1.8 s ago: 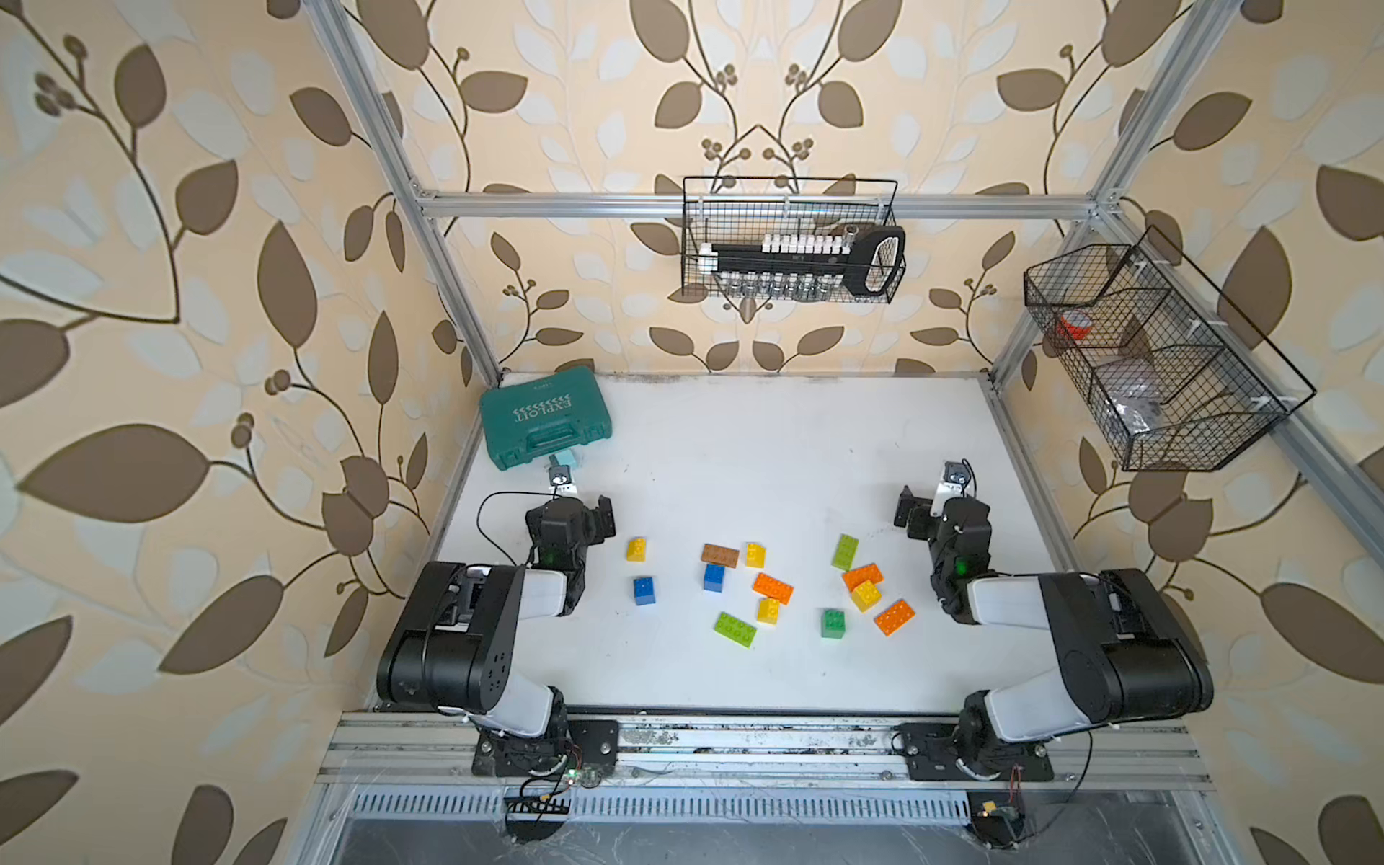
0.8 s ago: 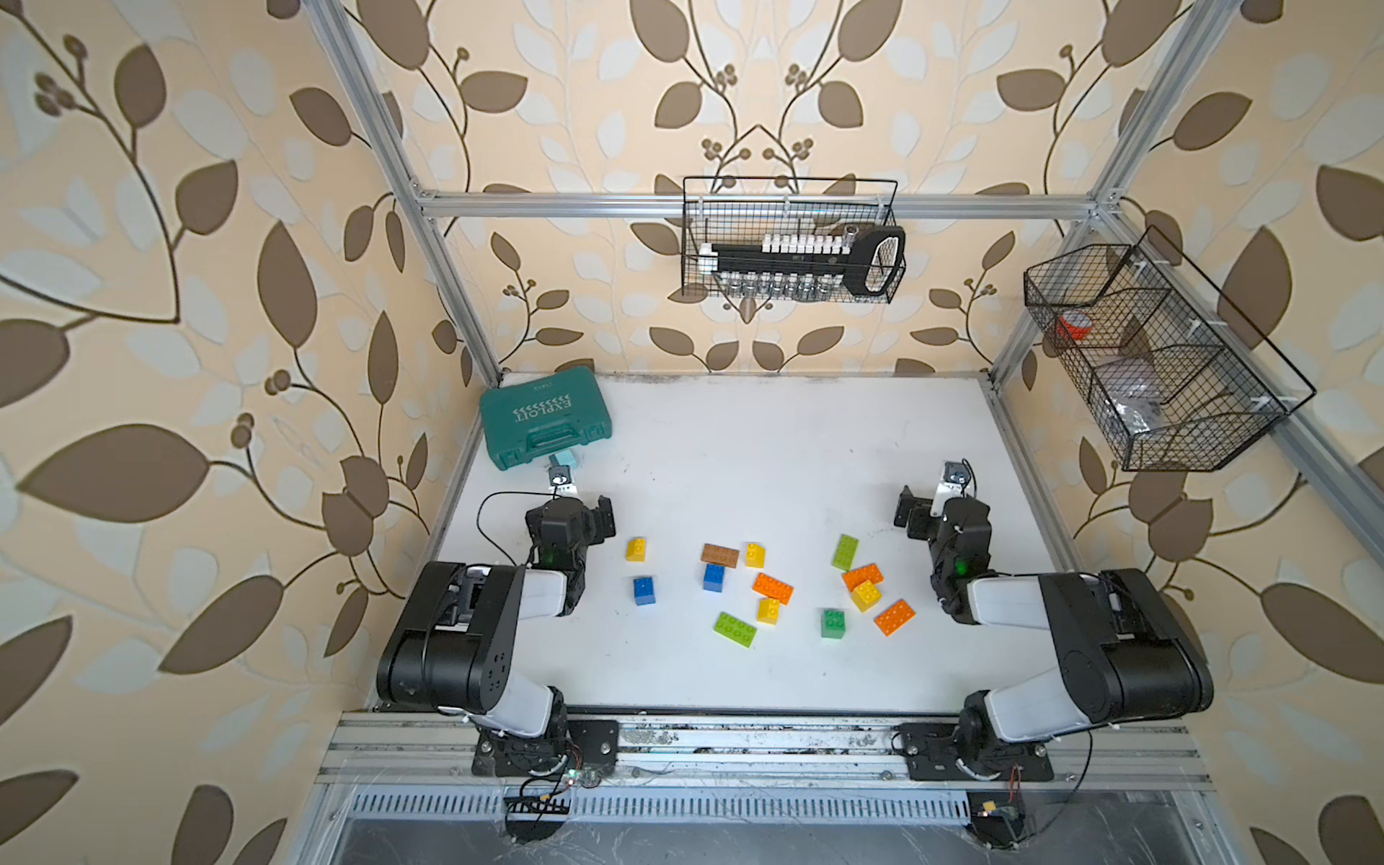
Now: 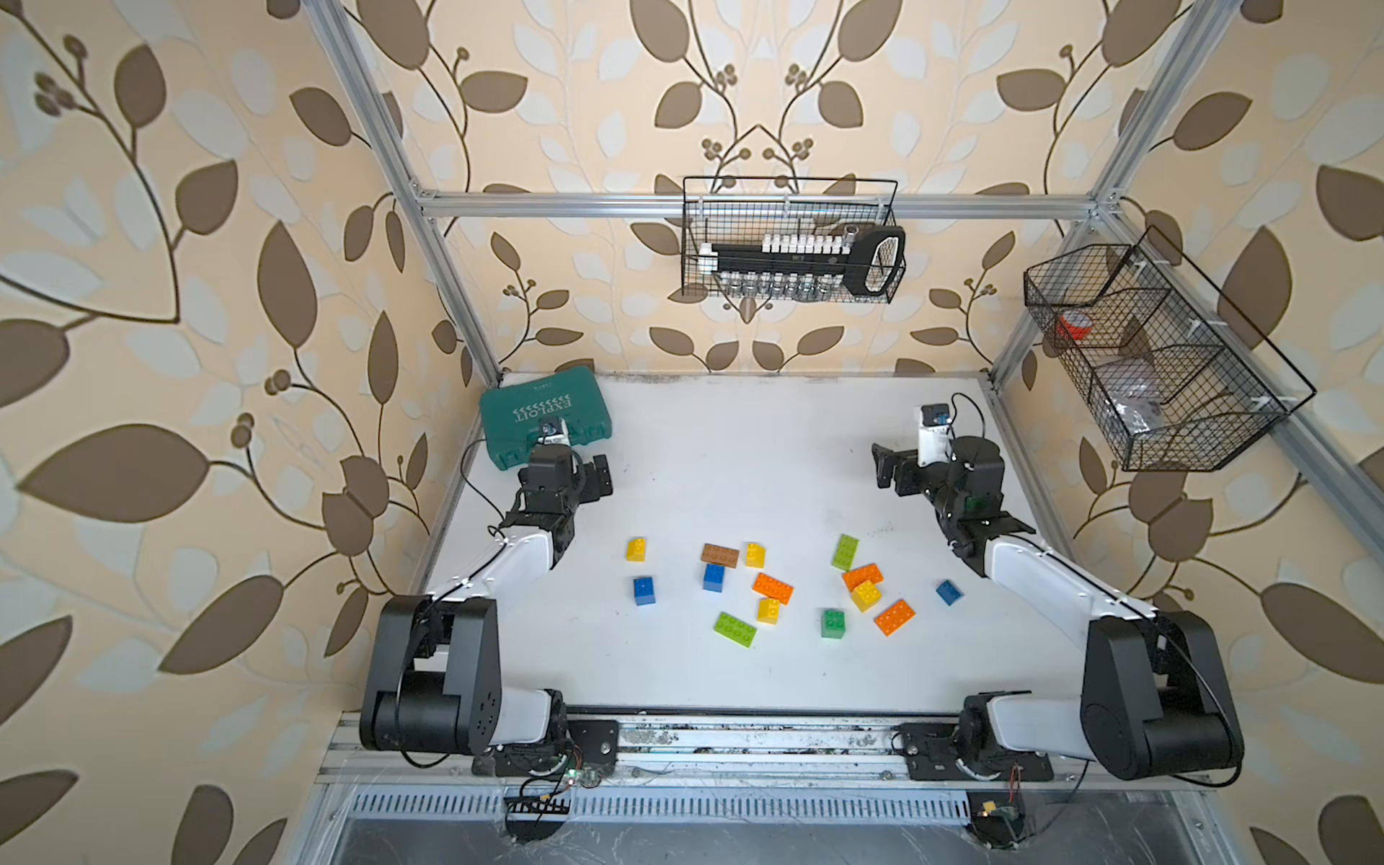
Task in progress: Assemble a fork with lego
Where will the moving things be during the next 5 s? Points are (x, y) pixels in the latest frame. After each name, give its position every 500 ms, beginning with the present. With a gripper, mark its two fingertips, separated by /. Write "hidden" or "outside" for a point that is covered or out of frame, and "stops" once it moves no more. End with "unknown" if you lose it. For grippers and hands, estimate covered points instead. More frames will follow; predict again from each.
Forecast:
blue square lego brick: (714, 577) (714, 577) (714, 577) (714, 577) (709, 571) (688, 558) stops
robot's left gripper: (548, 471)/(600, 463) (571, 514)/(618, 494) (581, 543)/(626, 517) (584, 547)/(627, 519) stops
robot's right gripper: (874, 448)/(925, 440) (748, 531)/(767, 496) (715, 582)/(719, 548) (714, 593)/(717, 562) (709, 580)/(711, 563) (687, 566)/(688, 551) (689, 563)/(689, 549) (693, 571)/(694, 546) (714, 559)/(718, 534) stops

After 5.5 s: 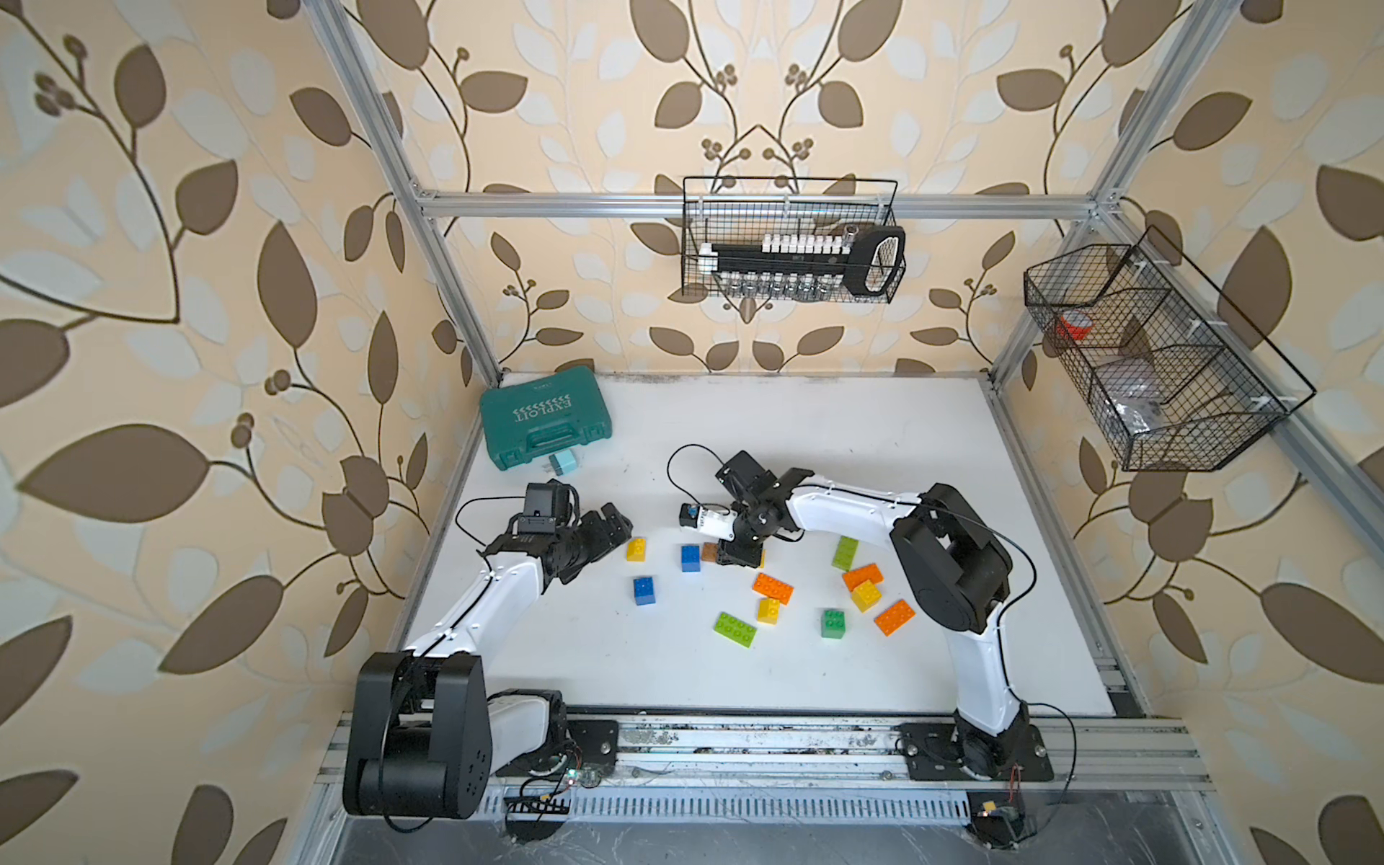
brown lego plate: (720, 554) (708, 541) (696, 549) (692, 552) (688, 553) (683, 554) (679, 554) (679, 554) (679, 554) (682, 554) (692, 547)
robot's left gripper: (589, 555)/(630, 526) (594, 545)/(630, 513) (606, 552)/(637, 519) (602, 558)/(631, 523) (600, 561)/(630, 525) (599, 561)/(628, 525) (599, 559)/(627, 524) (636, 551)/(646, 532) (665, 557)/(673, 544) (672, 553)/(677, 546) (687, 543)/(693, 534)
robot's right gripper: (720, 561)/(722, 547) (710, 546)/(710, 531) (694, 555)/(694, 540) (692, 558)/(692, 544) (690, 561)/(690, 547) (683, 562)/(683, 548) (681, 562)/(683, 548) (681, 561)/(683, 546) (681, 561)/(683, 546) (684, 561)/(686, 547) (698, 550)/(701, 536)

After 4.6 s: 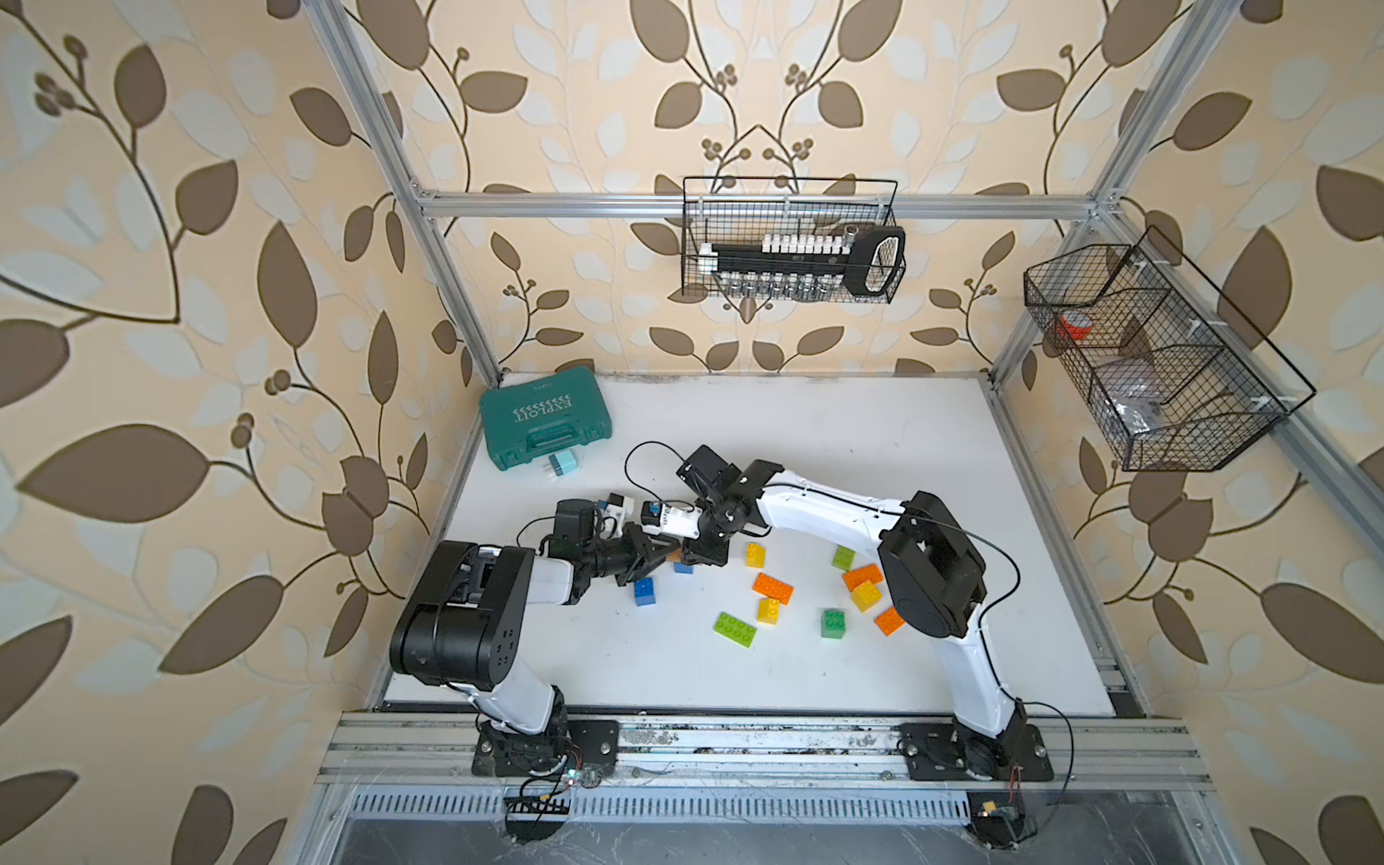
robot's right gripper: (686, 561)/(688, 546) (698, 550)/(701, 536) (699, 556)/(703, 536) (700, 563)/(705, 538) (701, 546)/(706, 525) (704, 549)/(709, 532) (703, 552)/(708, 536) (700, 552)/(706, 534) (698, 553)/(705, 533) (717, 549)/(727, 520) (731, 622)/(744, 584)

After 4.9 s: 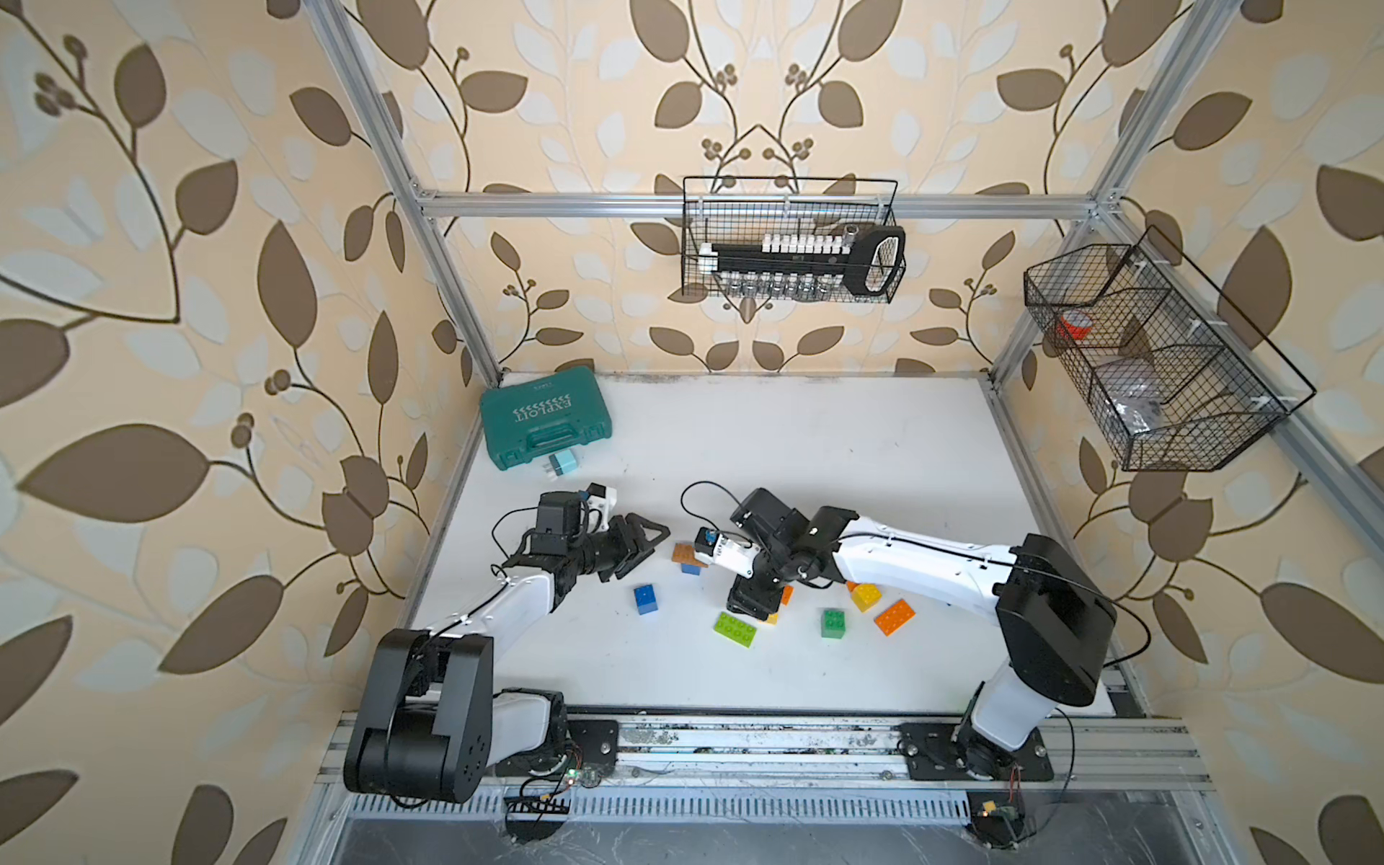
lime green lego plate: (735, 629) (735, 629) (735, 629) (733, 628) (727, 611) (719, 577) (712, 551) stops
robot's left gripper: (654, 549)/(669, 532) (648, 561)/(663, 545) (646, 565)/(662, 548) (643, 565)/(659, 547) (653, 568)/(667, 551) (674, 560)/(685, 547) stops
robot's right gripper: (730, 608)/(743, 572) (725, 636)/(743, 598) (725, 641)/(738, 615) (725, 635)/(732, 620) (724, 591)/(728, 575) (711, 555)/(714, 540) (703, 557)/(705, 543) stops

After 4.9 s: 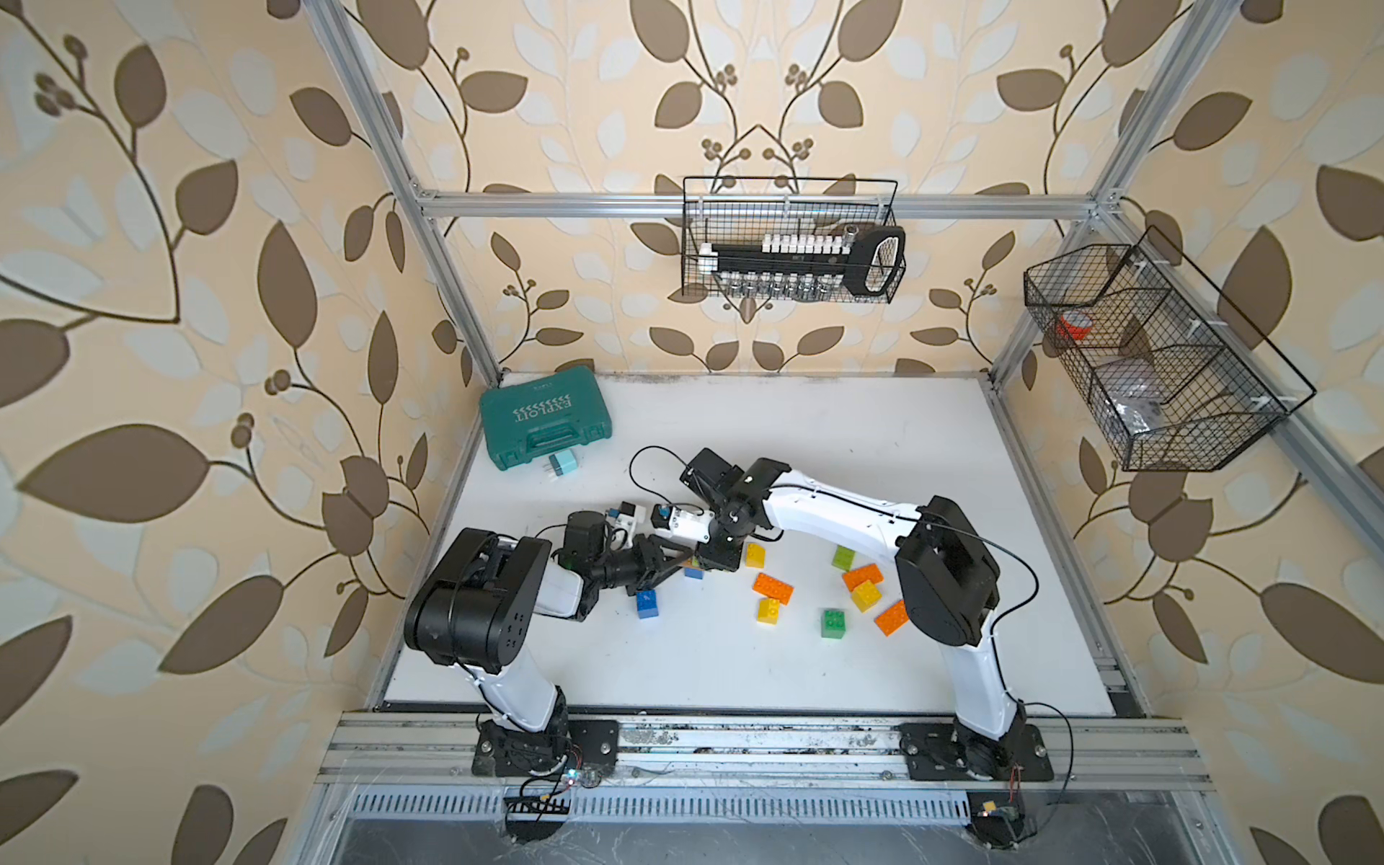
robot's right gripper: (703, 567)/(707, 552) (704, 566)/(707, 552) (705, 566)/(709, 553) (705, 569)/(709, 554) (705, 568)/(709, 554) (707, 571)/(710, 556) (709, 577)/(712, 554) (716, 570)/(721, 542) (776, 573)/(788, 549) (779, 599)/(791, 573) (780, 603)/(791, 579)

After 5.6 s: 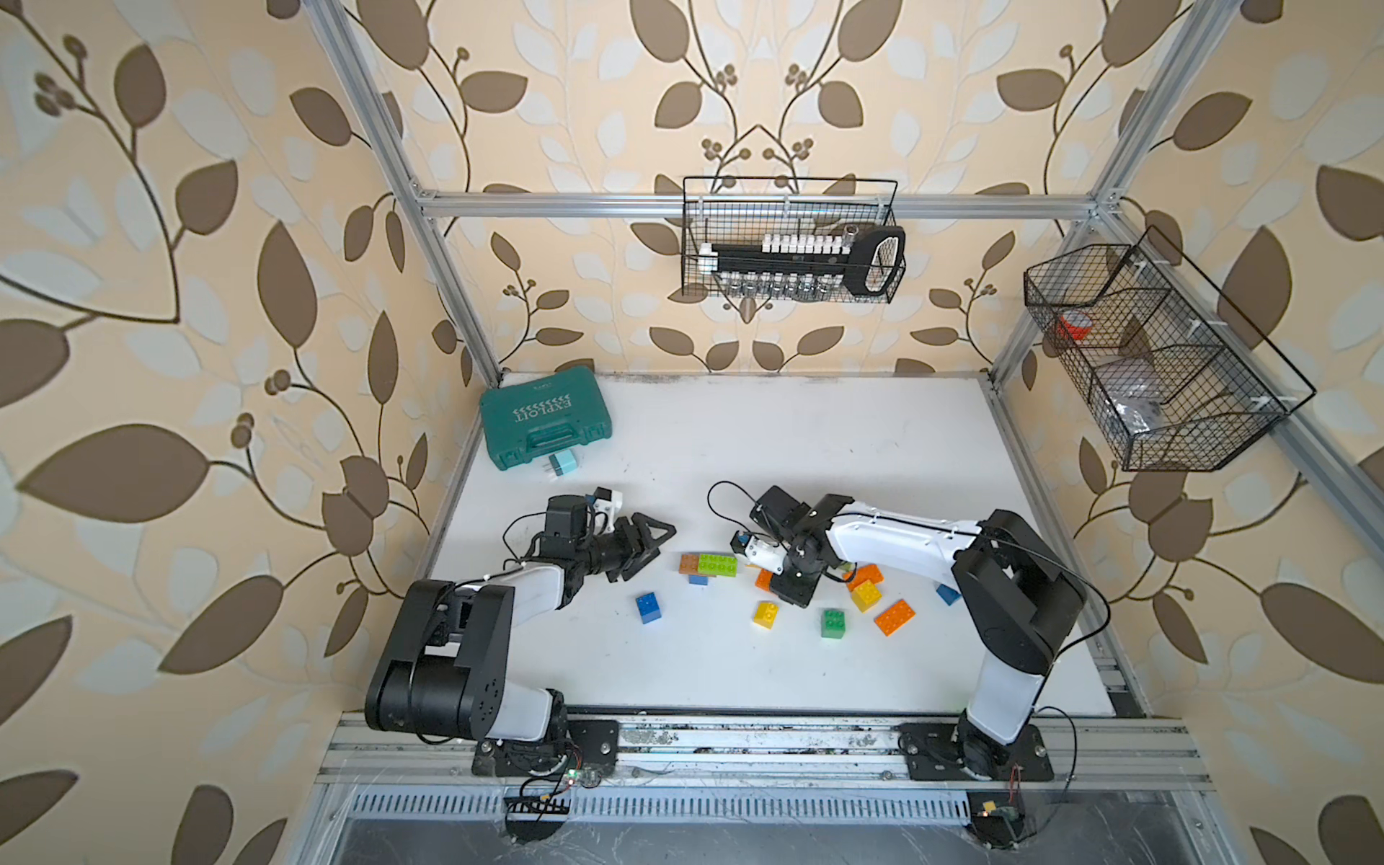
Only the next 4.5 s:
orange lego plate: (776, 584) (745, 575) (713, 567) (681, 558) stops
robot's left gripper: (658, 550)/(673, 530) (655, 549)/(669, 527) (645, 549)/(656, 523) (644, 551)/(653, 525) (646, 555)/(655, 529) (659, 565)/(669, 540) (676, 576)/(684, 557) (680, 565)/(685, 555) (674, 573)/(684, 558) (668, 566)/(679, 545)
robot's right gripper: (784, 597)/(791, 583) (783, 584)/(787, 568) (713, 567)/(716, 552) (694, 568)/(697, 554) stops

